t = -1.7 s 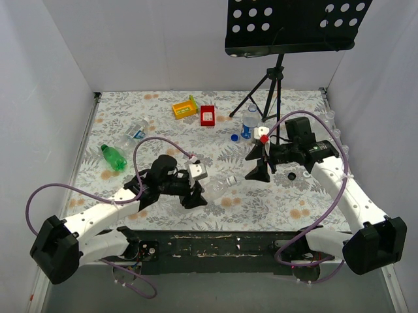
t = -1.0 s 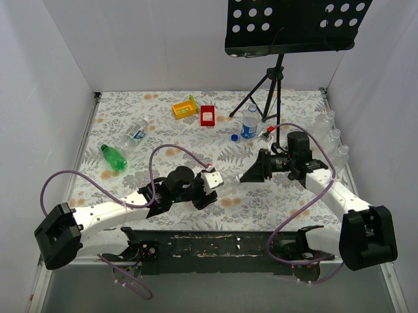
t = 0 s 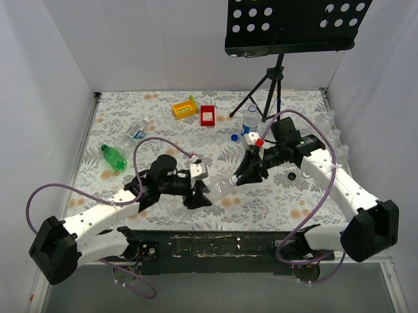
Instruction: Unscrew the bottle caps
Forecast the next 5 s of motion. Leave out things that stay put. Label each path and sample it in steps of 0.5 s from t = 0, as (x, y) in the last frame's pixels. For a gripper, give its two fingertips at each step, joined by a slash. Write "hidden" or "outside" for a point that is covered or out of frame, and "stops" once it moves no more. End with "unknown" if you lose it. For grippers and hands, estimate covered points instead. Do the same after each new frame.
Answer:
clear unlabeled plastic bottle: (217, 190) (216, 191) (216, 190) (216, 185) (219, 178) (225, 177) (227, 177) (227, 179) (227, 180) (227, 181) (225, 183)
white bottle cap: (234, 180) (234, 181) (234, 180) (233, 175) (236, 168) (243, 166) (245, 167) (245, 169) (246, 171) (245, 172) (243, 174)
robot's left gripper: (210, 193)/(212, 204) (209, 198)/(210, 207) (208, 195)/(209, 204) (206, 190)/(209, 199) (211, 181)/(215, 192) (216, 178)/(220, 189) (218, 178)/(222, 189) stops
robot's right gripper: (235, 182)/(233, 177) (236, 188)/(233, 182) (234, 187)/(229, 174) (238, 175)/(235, 156) (249, 167)/(250, 155) (249, 169)/(251, 157) (249, 169)/(251, 158) (248, 170)/(251, 160) (248, 170)/(251, 162) (244, 171)/(247, 165) (245, 170)/(246, 167)

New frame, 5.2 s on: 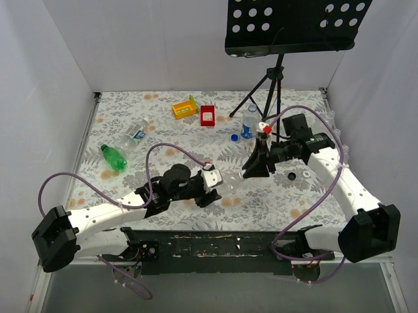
clear unlabeled plastic bottle: (224, 185) (221, 189) (220, 190) (220, 189) (219, 187) (218, 185) (219, 185) (220, 187) (221, 190) (219, 189) (215, 185)
white bottle cap: (242, 175) (239, 179) (238, 180) (238, 179) (237, 177) (236, 176) (237, 175) (238, 177) (240, 179) (245, 197) (248, 209)
robot's left gripper: (218, 186)/(222, 197) (213, 192)/(216, 203) (212, 192)/(215, 203) (214, 193)/(217, 203) (209, 188)/(213, 199) (210, 187)/(214, 197) (211, 185)/(215, 196) (214, 191)/(216, 202) (215, 196)/(216, 205) (213, 191)/(215, 201) (207, 189)/(210, 199)
robot's right gripper: (242, 175)/(241, 169) (240, 182)/(237, 175) (238, 182)/(236, 175) (238, 183)/(234, 165) (237, 180)/(243, 170) (234, 178)/(239, 173) (235, 176)/(237, 174) (239, 183)/(238, 177) (241, 183)/(238, 176) (239, 181)/(235, 165) (245, 178)/(245, 163)

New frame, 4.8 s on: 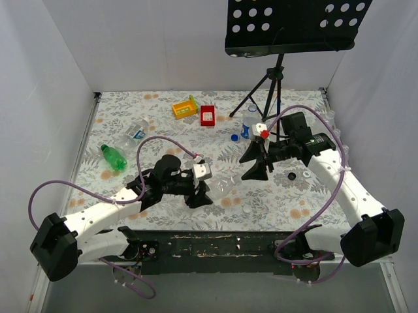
clear unlabeled plastic bottle: (218, 188) (207, 178) (194, 165) (184, 160) (177, 156) (173, 155) (174, 157) (187, 161) (197, 165) (201, 166) (203, 166)
white bottle cap: (248, 209) (248, 209) (247, 203) (236, 185) (226, 164) (220, 144) (220, 144) (220, 144) (220, 144) (220, 144) hidden
robot's left gripper: (210, 191)/(213, 202) (200, 179)/(206, 189) (189, 169)/(197, 178) (182, 164)/(191, 172) (167, 159)/(178, 165) (169, 160)/(179, 166) (170, 161)/(180, 168) (187, 167)/(195, 175) (196, 170)/(203, 179) (199, 171)/(206, 180) (201, 172)/(207, 180)
robot's right gripper: (241, 177)/(239, 162) (254, 201)/(251, 189) (249, 208)/(246, 202) (244, 203)/(244, 203) (218, 151)/(218, 151) (219, 146)/(221, 140) (218, 156)/(219, 148) (230, 163)/(229, 154) (229, 164)/(227, 154) (216, 157)/(213, 147) (210, 156)/(206, 147)

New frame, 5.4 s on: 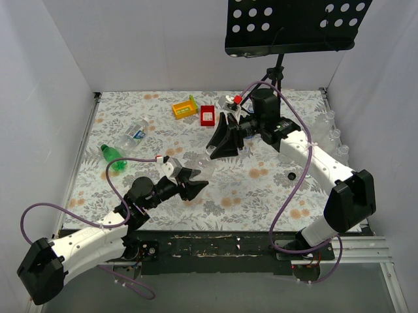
clear unlabeled plastic bottle: (203, 166) (205, 160) (207, 143) (208, 130) (208, 126) stops
robot's left gripper: (201, 172)/(208, 180) (200, 171)/(209, 182) (181, 160)/(200, 176) (165, 162)/(187, 177) (165, 162)/(186, 177) (165, 163)/(187, 177) (166, 163)/(187, 177) (166, 162)/(187, 177) (166, 162)/(187, 176) (159, 160)/(182, 169) (134, 143)/(156, 138)
robot's right gripper: (209, 157)/(205, 148) (208, 156)/(206, 151) (206, 132)/(207, 126) (206, 122)/(209, 116) (205, 117)/(208, 112) (204, 117)/(208, 111) (202, 118)/(209, 108) (202, 118)/(210, 105) (203, 109)/(213, 96) (212, 121)/(221, 104) (236, 148)/(244, 127)

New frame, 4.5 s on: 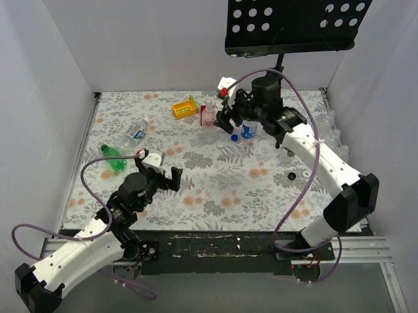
green plastic bottle: (114, 158) hidden (114, 158) (114, 158) (114, 158) (113, 157) (111, 145) (141, 130) (186, 158) (210, 178) (219, 183)
robot's left gripper: (158, 160)/(182, 168) (133, 142)/(155, 137) (115, 149)/(131, 133) (106, 162)/(119, 147) (108, 168)/(120, 156) (108, 168)/(116, 159) (99, 151)/(107, 143) (143, 132)/(153, 133) (185, 160)/(190, 169) (210, 179)/(213, 189) (221, 188)/(225, 199)
robot's right gripper: (213, 123)/(221, 105) (237, 149)/(245, 128) (250, 174)/(256, 156) (253, 172)/(259, 154) (253, 172)/(259, 154) (253, 172)/(260, 154) (253, 172)/(260, 154) (254, 180)/(257, 160) (259, 169)/(259, 145) (255, 165)/(254, 148) (240, 173)/(242, 161)

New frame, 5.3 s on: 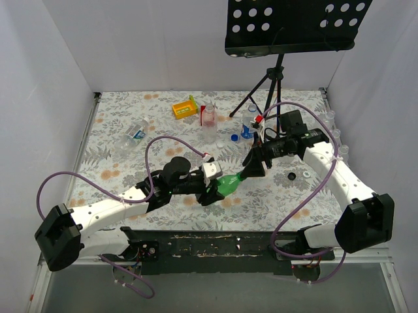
green plastic bottle: (223, 186) (222, 186) (217, 192) (214, 188) (216, 186) (219, 187) (221, 186) (221, 187) (220, 192) (219, 198) (220, 198)
robot's left gripper: (221, 186)/(224, 197) (220, 185)/(224, 196) (214, 194)/(215, 203) (214, 190)/(215, 198) (213, 190)/(216, 201) (213, 185)/(217, 196) (215, 184)/(220, 195) (216, 184)/(220, 195) (216, 193)/(218, 204) (216, 199)/(217, 208) (216, 200)/(216, 208)
robot's right gripper: (240, 175)/(242, 164) (239, 175)/(240, 172) (234, 185)/(231, 178) (236, 181)/(233, 169) (242, 174)/(245, 158) (239, 179)/(242, 174) (237, 178)/(240, 176) (238, 178)/(238, 177) (238, 185)/(236, 180) (240, 189)/(238, 183) (244, 194)/(240, 178)

